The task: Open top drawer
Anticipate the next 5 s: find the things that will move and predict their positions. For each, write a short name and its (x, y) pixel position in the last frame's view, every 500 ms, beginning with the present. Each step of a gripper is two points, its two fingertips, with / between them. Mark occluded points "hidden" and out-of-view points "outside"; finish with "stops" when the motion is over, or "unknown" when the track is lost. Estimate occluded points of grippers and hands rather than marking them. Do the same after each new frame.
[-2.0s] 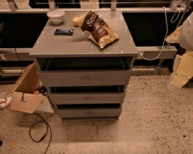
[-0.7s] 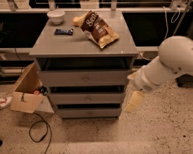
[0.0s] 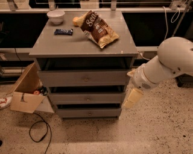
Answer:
robot gripper with tan fingers: (127, 74)/(124, 108) (118, 69)/(117, 100) (109, 64)/(110, 92) (105, 63)/(105, 89) (104, 66)/(103, 90) (106, 71)/(104, 86) (106, 77)/(105, 80) stops

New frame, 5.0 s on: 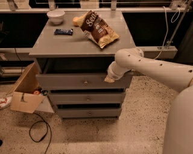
robot gripper with tan fingers: (106, 78)/(106, 81) (107, 72)/(106, 90) (108, 72)/(106, 93) (107, 75)/(107, 91) (108, 79)/(107, 87) (108, 81)/(107, 85) (108, 82)/(107, 85) (108, 81)/(107, 86) (108, 78)/(107, 89) (107, 74)/(108, 94) (106, 73)/(109, 97)

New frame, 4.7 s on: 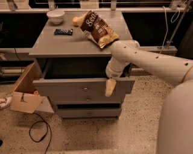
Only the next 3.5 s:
gray top drawer: (85, 77) (85, 77) (85, 77) (85, 78) (84, 82) (84, 86) stops
robot gripper with tan fingers: (107, 72)/(108, 96) (106, 74)/(109, 98) (105, 75)/(111, 100) (106, 80)/(111, 100) (108, 88)/(110, 100) (109, 94)/(111, 101) stops

